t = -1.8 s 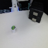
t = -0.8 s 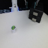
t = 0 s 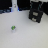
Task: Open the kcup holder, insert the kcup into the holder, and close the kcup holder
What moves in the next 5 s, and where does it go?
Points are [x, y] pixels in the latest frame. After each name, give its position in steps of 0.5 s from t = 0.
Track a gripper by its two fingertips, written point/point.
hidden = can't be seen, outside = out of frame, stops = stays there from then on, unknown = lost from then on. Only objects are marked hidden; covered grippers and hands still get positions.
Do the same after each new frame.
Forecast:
black k-cup holder drawer with silver handle: [37, 11] [37, 11] [37, 11] [37, 11] [37, 11] [36, 12] [36, 13] [36, 14] [35, 15] [35, 17] [35, 18]
robot gripper: [32, 8]/[38, 9] [33, 10]/[39, 12] [33, 12]/[39, 15] [33, 14]/[38, 17] [33, 14]/[38, 16] [33, 16]/[37, 18] [32, 18]/[37, 20] [31, 19]/[36, 22] [31, 21]/[36, 23] [30, 22]/[36, 25] [30, 23]/[36, 27]

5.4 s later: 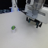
white k-cup with green lid: [14, 29] [14, 29] [14, 29] [14, 29] [14, 29] [14, 29] [14, 29] [14, 29] [14, 29] [14, 27] [15, 26]
robot gripper: [29, 22]/[37, 28] [28, 21]/[34, 28] [27, 20]/[31, 28] [24, 20]/[27, 29] [22, 21]/[24, 30] [19, 22]/[20, 30] [16, 24]/[16, 32] [14, 25]/[14, 33] [14, 27]/[14, 34] [14, 26]/[14, 32] [15, 24]/[15, 30]

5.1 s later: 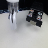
white k-cup with green lid: [15, 25] [18, 18] [22, 11] [27, 9] [30, 9] [33, 9] [35, 10] [35, 11] [36, 12] [36, 12] [35, 13]
robot gripper: [15, 24]/[15, 29] [18, 18]/[19, 22] [22, 12]/[24, 15] [26, 10]/[29, 12] [29, 10]/[33, 12] [31, 10]/[36, 12] [33, 11]/[37, 13] [33, 12]/[38, 14] [34, 12]/[38, 14] [34, 12]/[39, 14] [33, 13]/[38, 15]

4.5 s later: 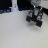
white k-cup with green lid: [36, 12] [35, 13] [35, 14] [35, 14] [35, 14] [35, 15] [35, 15] [35, 15] [35, 15] [35, 15] hidden
robot gripper: [34, 12]/[39, 14] [33, 13]/[38, 15] [33, 14]/[37, 16] [33, 14]/[37, 16] [33, 14]/[38, 16] [33, 13]/[39, 15] [33, 12]/[40, 14] [31, 12]/[39, 14] [29, 15]/[37, 18] [29, 21]/[37, 25] [29, 23]/[37, 25]

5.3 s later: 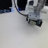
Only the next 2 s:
black k-cup holder drawer with silver handle: [35, 17] [35, 16] [36, 14] [36, 12] [37, 11]
robot gripper: [29, 24]/[37, 25] [31, 23]/[39, 23] [34, 21]/[40, 21] [37, 18]/[42, 18] [38, 16]/[43, 16]

